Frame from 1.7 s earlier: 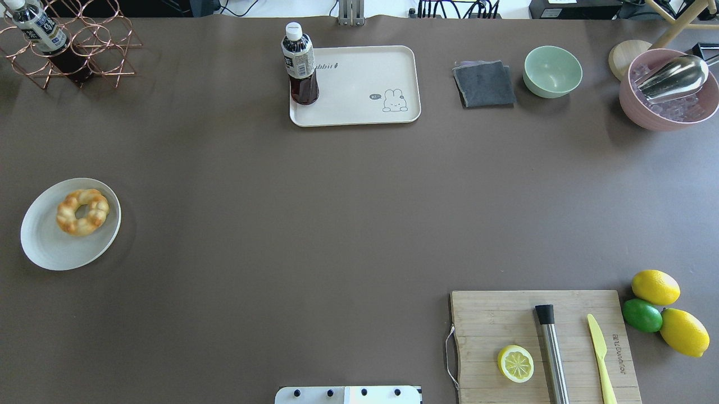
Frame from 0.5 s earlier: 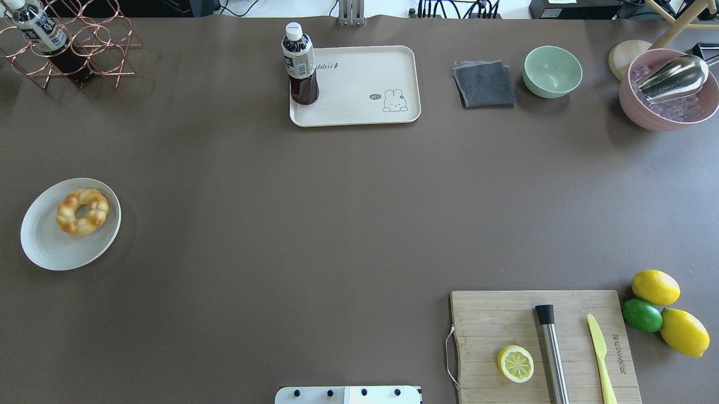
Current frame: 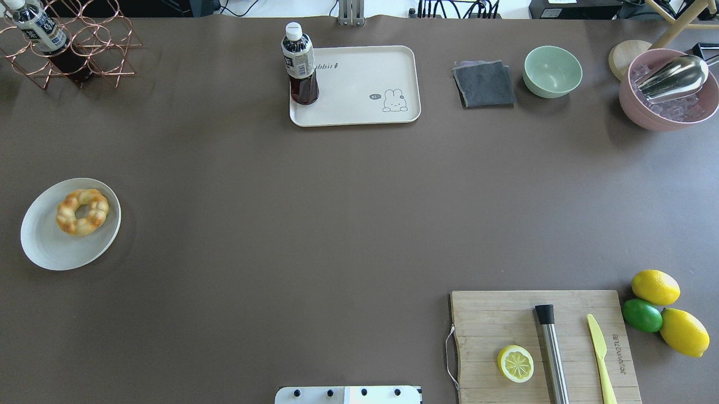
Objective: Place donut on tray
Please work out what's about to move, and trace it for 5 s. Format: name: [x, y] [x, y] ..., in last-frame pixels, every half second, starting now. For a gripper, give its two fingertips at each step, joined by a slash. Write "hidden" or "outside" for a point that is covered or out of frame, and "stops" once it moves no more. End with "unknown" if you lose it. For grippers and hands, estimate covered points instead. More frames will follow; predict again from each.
robot's left gripper: outside outside outside outside outside outside outside outside outside/[1, 172] outside/[6, 194] outside/[22, 205]
robot's right gripper: outside outside outside outside outside outside outside outside outside outside [662, 105]/[700, 106]

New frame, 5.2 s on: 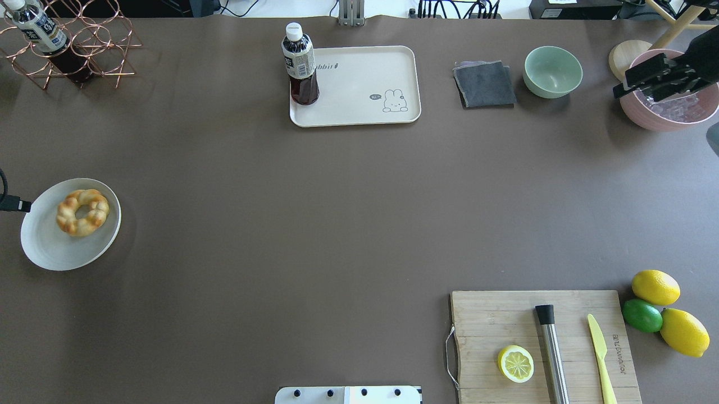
white round plate: [71, 223] [71, 223] [80, 225] [91, 225] [127, 187] [194, 172] [262, 158] [319, 150] [351, 154] [374, 161] [382, 165]
golden twisted donut: [83, 212] [83, 212] [91, 213] [102, 213] [141, 176] [204, 160] [268, 144] [322, 135] [350, 140] [372, 146] [379, 150]
robot's left gripper: outside/[27, 207] [4, 211]/[36, 214] [26, 220]/[48, 222] [52, 220]/[54, 220] [80, 186]/[81, 186] [141, 152]/[144, 151] [223, 159]/[225, 158] [274, 163]/[276, 162] [300, 167]/[302, 166] [322, 176]/[324, 175] [327, 181]/[329, 180]
robot's right gripper: [618, 94]/[654, 97] [568, 81]/[605, 85] [554, 72]/[591, 75] [543, 67]/[580, 74] [525, 64]/[561, 72] [500, 75]/[537, 88] [469, 94]/[506, 111] [441, 121]/[479, 138] [426, 145]/[464, 160] [423, 150]/[461, 166] [424, 157]/[451, 168]

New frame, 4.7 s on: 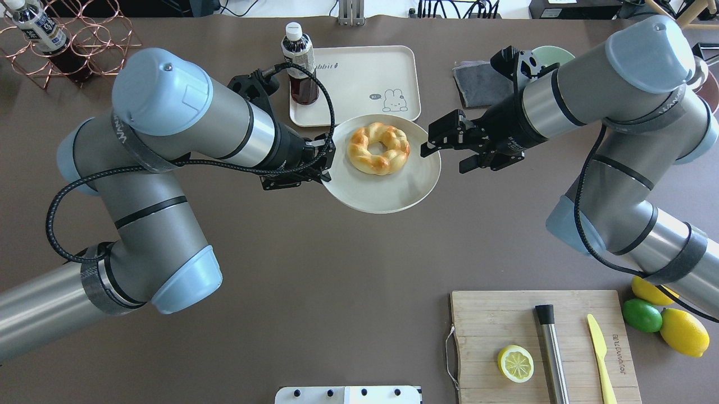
white round plate: [381, 164] [383, 166] [384, 168] [386, 168] [390, 162] [397, 157] [404, 160] [415, 160] [421, 134] [412, 91] [390, 65]
golden twisted donut: [379, 148] [380, 151] [381, 153] [382, 153] [387, 146] [395, 142] [405, 146] [417, 145] [424, 120] [417, 79] [397, 54]
robot's left gripper: [325, 178]/[327, 177] [328, 182]/[330, 181] [329, 183]/[332, 182] [329, 183]/[332, 182] [316, 188]/[346, 172] [310, 191]/[353, 168] [311, 190]/[354, 167] [305, 189]/[348, 166] [257, 176]/[300, 151] [143, 149]/[187, 133] [33, 142]/[79, 138]
robot's right gripper: [422, 152]/[459, 167] [427, 161]/[448, 169] [434, 168]/[438, 169] [437, 169]/[440, 170] [442, 168]/[444, 169] [448, 166]/[450, 166] [452, 172]/[453, 172] [464, 166]/[465, 167] [471, 141]/[473, 142] [460, 101]/[462, 102] [431, 71]/[433, 72]

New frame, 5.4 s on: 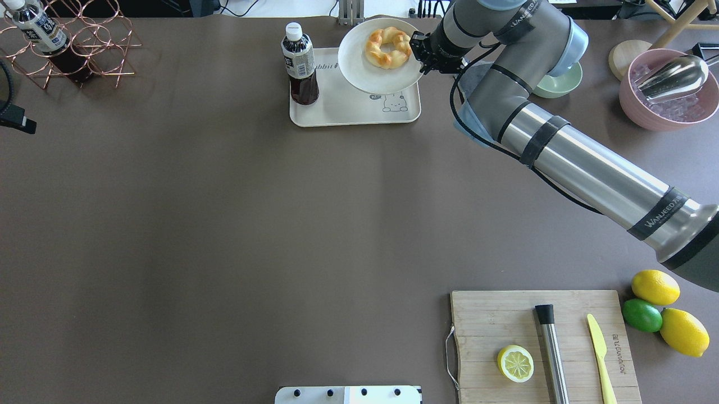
white round plate: [382, 56] [370, 66] [366, 75] [367, 82] stops
golden twisted donut: [389, 47] [377, 58] [373, 67] [377, 77] stops
robot's left gripper: outside/[32, 129] outside/[2, 121] outside outside outside outside outside outside outside outside outside
robot's right gripper: [423, 69]/[425, 70] [409, 79]/[411, 80] [402, 72]/[409, 76] [411, 49]/[445, 64] [501, 57]/[543, 65] [646, 103]/[696, 96] outside outside outside outside outside

